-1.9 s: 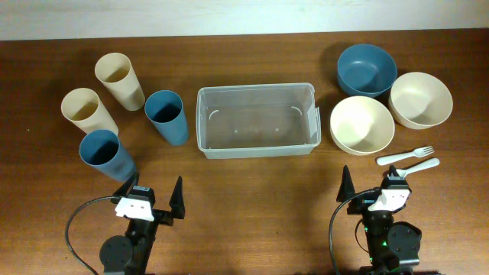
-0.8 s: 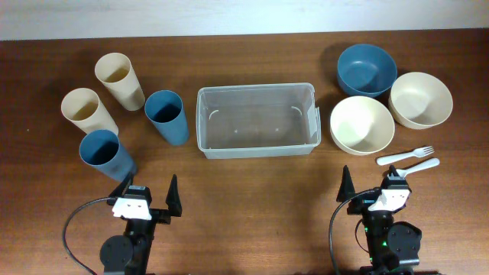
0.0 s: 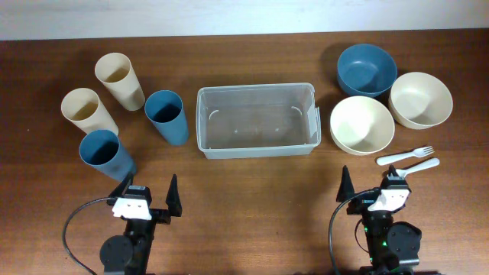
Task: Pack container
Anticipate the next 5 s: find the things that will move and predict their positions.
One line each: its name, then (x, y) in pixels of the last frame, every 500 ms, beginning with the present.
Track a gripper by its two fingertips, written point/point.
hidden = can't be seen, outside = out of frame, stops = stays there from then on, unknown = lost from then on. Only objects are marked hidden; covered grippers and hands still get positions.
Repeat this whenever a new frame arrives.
robot's right gripper: (346, 167)/(386, 167) (343, 168)/(382, 167) (333, 172)/(371, 165) (333, 178)/(372, 168) (360, 175)/(406, 172) (353, 150)/(398, 149) (346, 139)/(388, 139) (411, 137)/(447, 162) (444, 151)/(476, 186) (454, 157)/(484, 196) (460, 165)/(484, 207)

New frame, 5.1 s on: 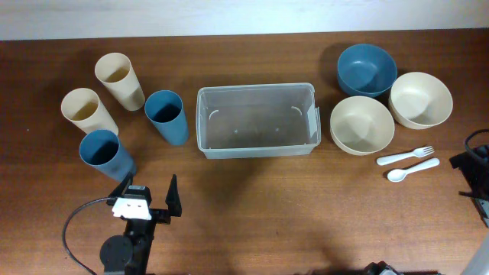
robot's left gripper: (133, 172)/(173, 175) (151, 166)/(190, 180) (148, 132)/(190, 154) (143, 99)/(183, 114) (154, 86)/(194, 96) (160, 99)/(198, 106) (160, 103)/(198, 111) (163, 106)/(199, 113) (163, 109)/(199, 115) (169, 108)/(190, 112) (172, 108)/(187, 111)

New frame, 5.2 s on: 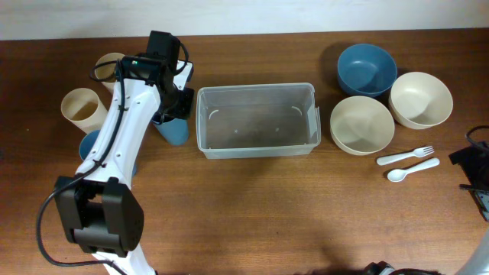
blue cup: (167, 118) (167, 118) (166, 117) (166, 117) (166, 117) (166, 117) (166, 117) (165, 116) (163, 111) (173, 95) (195, 82)
robot's left gripper: (173, 108)/(186, 111) (176, 109)/(183, 110) (178, 109)/(181, 109) (176, 98)/(179, 99) (172, 101)/(182, 103) (175, 109)/(184, 111) (177, 111)/(182, 112) (180, 116)/(181, 116) (180, 115)/(180, 115) (183, 98)/(183, 98) (210, 83)/(210, 83)

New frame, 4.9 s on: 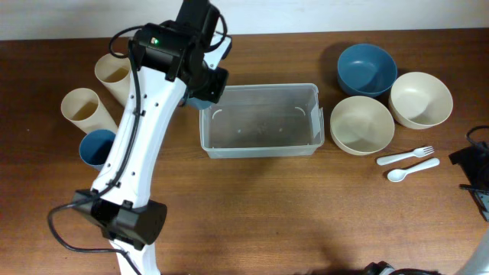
blue cup: (194, 82) (198, 80) (204, 91) (214, 100) (215, 105) (216, 109) (217, 113) (219, 113) stops
robot's left gripper: (209, 88)/(209, 88) (215, 87)/(215, 87) (218, 95)/(218, 95) (230, 100)/(230, 100) (230, 107)/(230, 107) (232, 105)/(232, 105) (232, 110)/(232, 110) (235, 110)/(236, 110) (236, 115)/(236, 115) (234, 115)/(235, 115) (231, 114)/(237, 116)

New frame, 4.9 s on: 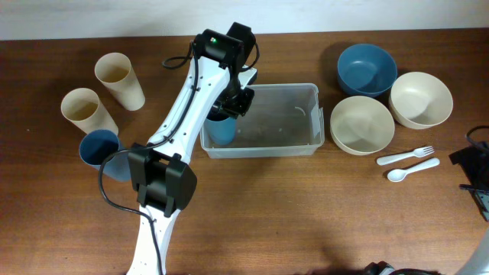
robot's left gripper: (232, 114)/(237, 116) (230, 112)/(237, 114) (231, 103)/(238, 106) (221, 74)/(233, 78) (159, 46)/(208, 58) (106, 101)/(152, 94) (105, 127)/(147, 115) (96, 141)/(136, 124) (106, 145)/(145, 129) (110, 147)/(147, 130) (113, 148)/(148, 133)

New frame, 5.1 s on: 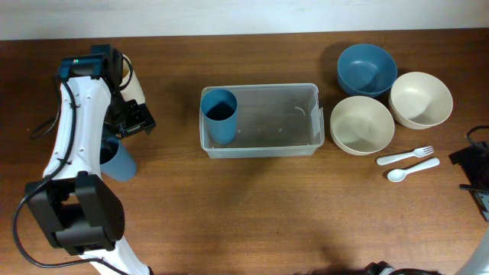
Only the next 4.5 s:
blue cup: (108, 155) (108, 155) (113, 155) (115, 148) (110, 125) (126, 96) (144, 72) hidden (200, 69) (201, 68)
robot's left gripper: (113, 149)/(148, 134) (121, 150)/(143, 141) (129, 144)/(134, 142) (131, 143)/(131, 143) (124, 118)/(124, 118) (154, 80)/(154, 80) (179, 71)/(179, 71) (206, 79)/(206, 79) (210, 81)/(210, 81) (213, 82)/(213, 82)

